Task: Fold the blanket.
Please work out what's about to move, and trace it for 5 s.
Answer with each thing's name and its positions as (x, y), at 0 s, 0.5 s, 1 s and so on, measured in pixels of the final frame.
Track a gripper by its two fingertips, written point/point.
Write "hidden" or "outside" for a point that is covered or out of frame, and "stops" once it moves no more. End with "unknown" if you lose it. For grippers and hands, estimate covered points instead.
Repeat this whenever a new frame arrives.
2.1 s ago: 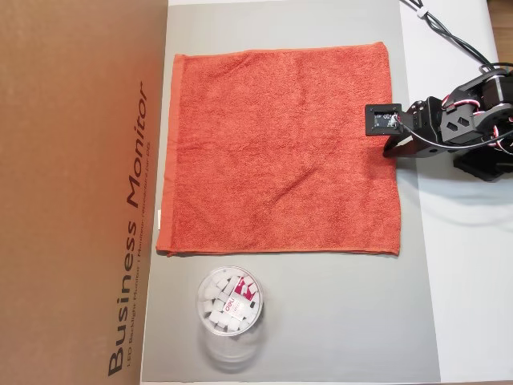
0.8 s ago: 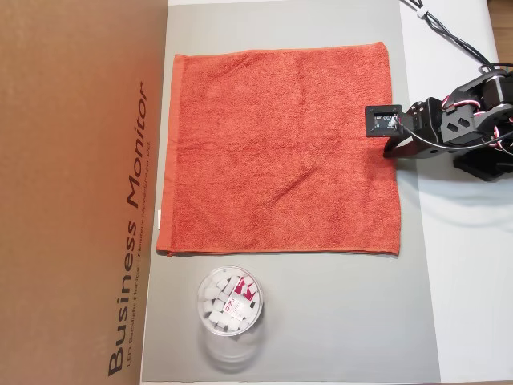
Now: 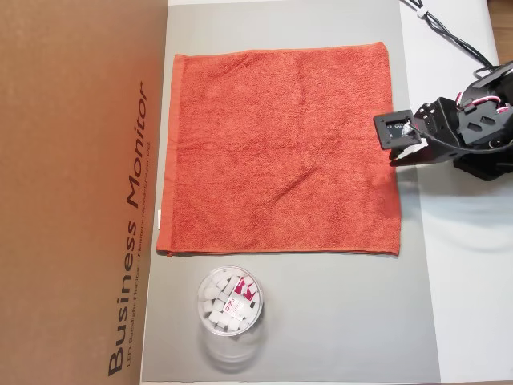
gripper: (389, 161)/(389, 161) (408, 186)/(408, 186) (419, 196)/(419, 196) (420, 223)/(406, 217) (427, 229)/(408, 222) (426, 227)/(390, 212) (417, 237)/(380, 221) (410, 241)/(373, 227) (404, 244)/(368, 229) (390, 248)/(355, 232) (383, 245)/(370, 238)

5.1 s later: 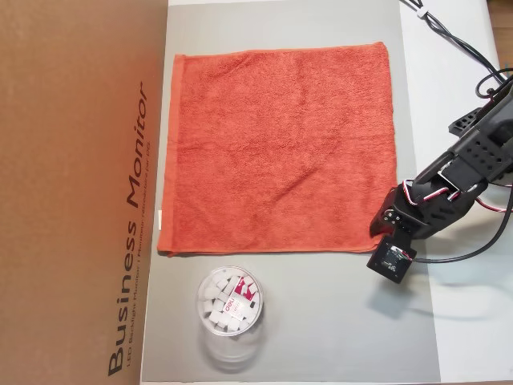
orange towel: (282, 152) (287, 153) (289, 152) (291, 156) (290, 156) (278, 149) (263, 141) (254, 136) (254, 133) (255, 130) (252, 126)
gripper: (380, 243)/(375, 240) (385, 238)/(384, 237) (390, 235)/(389, 234) (391, 241)/(390, 240) (378, 234)/(377, 233) (351, 197)/(350, 196) (301, 158)/(301, 156) (257, 100)/(257, 99) (235, 62)/(235, 61) (234, 69)/(235, 68) (215, 49)/(215, 49)

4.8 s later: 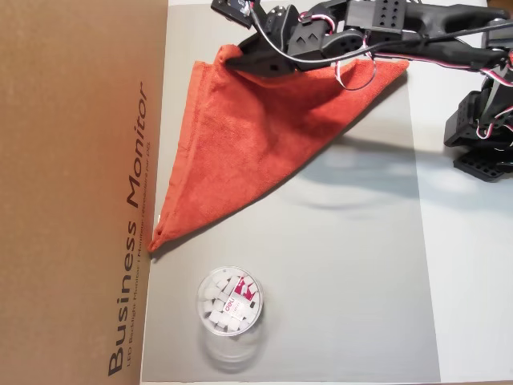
orange towel: (255, 128) (248, 121) (244, 117) (243, 115) (242, 113) stops
gripper: (223, 56)/(223, 56) (207, 44)/(207, 43) (197, 42)/(197, 41) (205, 45)/(206, 45) (207, 46)/(208, 46) (201, 34)/(215, 35) (209, 17)/(222, 4) outside outside outside outside

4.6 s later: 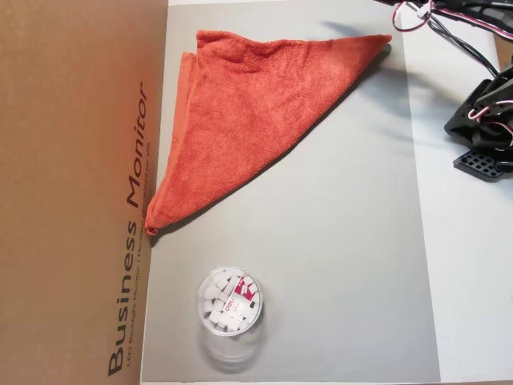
orange towel: (244, 110) (244, 110) (244, 110) (244, 110) (244, 110) (244, 110) (252, 106) (260, 102) (269, 99) (274, 93) (273, 89)
gripper: outside outside outside/(399, 6) (377, 30)/(393, 40) (362, 43)/(376, 52) (355, 48)/(371, 56) (358, 50)/(365, 53) (371, 48)/(372, 48) (388, 29)/(389, 29) outside outside

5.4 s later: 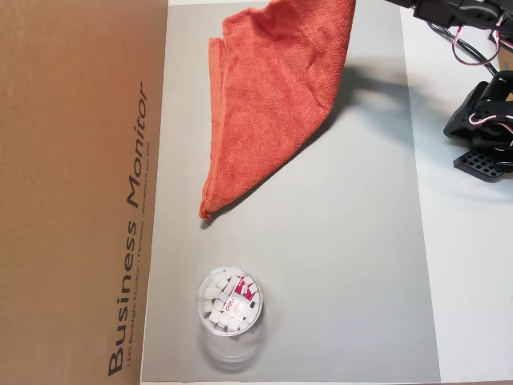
orange towel: (272, 90) (265, 95) (257, 107) (245, 126) (239, 137) (238, 142) (237, 148) stops
gripper: outside outside (231, 48)/(231, 47) (211, 139)/(211, 138) (205, 183)/(204, 182) (217, 214)/(217, 213) (221, 229)/(220, 228) (222, 232)/(211, 225) (223, 231)/(213, 223) (242, 233)/(232, 221) (270, 230)/(261, 217)

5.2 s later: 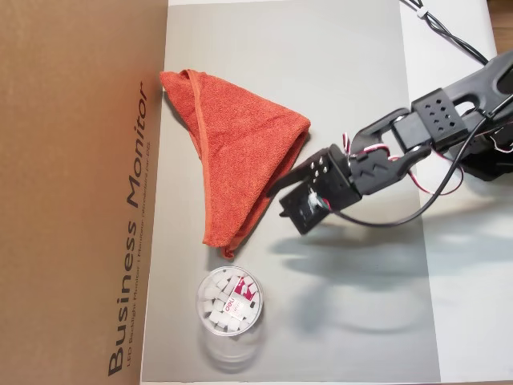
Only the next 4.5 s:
gripper: (274, 212)/(266, 198) (285, 162)/(281, 146) (303, 110)/(303, 110) (344, 106)/(344, 106) (373, 119)/(373, 119) (379, 127)/(379, 127) (379, 139)/(379, 139) (382, 145)/(382, 145) stops

